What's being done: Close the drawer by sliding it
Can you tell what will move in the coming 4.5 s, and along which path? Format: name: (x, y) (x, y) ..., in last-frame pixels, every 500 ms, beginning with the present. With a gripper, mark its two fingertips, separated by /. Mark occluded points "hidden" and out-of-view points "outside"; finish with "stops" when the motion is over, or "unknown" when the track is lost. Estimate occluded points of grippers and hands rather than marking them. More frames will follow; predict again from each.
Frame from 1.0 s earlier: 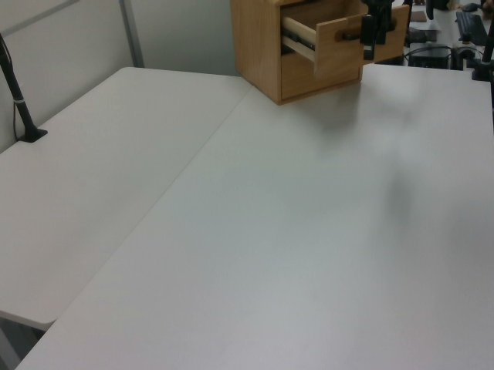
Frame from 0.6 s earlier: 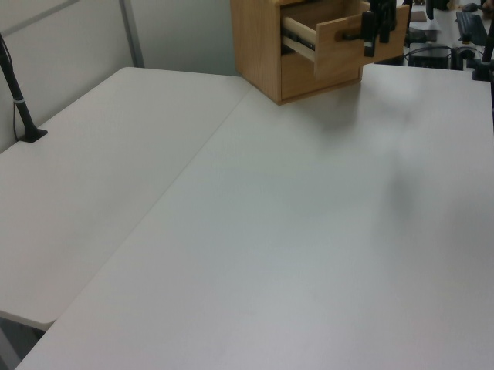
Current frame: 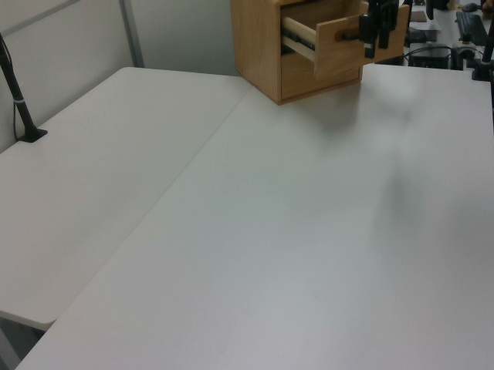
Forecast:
wooden drawer with black handle: (342, 29) (342, 29) (340, 29) (329, 23) (313, 15) (307, 12) stops
gripper: (384, 46)/(370, 57) (375, 56)/(368, 58) (354, 50)/(349, 51) (342, 44)/(337, 45) (319, 34)/(315, 34) (311, 31)/(307, 30) (309, 30)/(304, 30) (315, 27)/(307, 27) (347, 34)/(330, 40) (376, 38)/(362, 50)

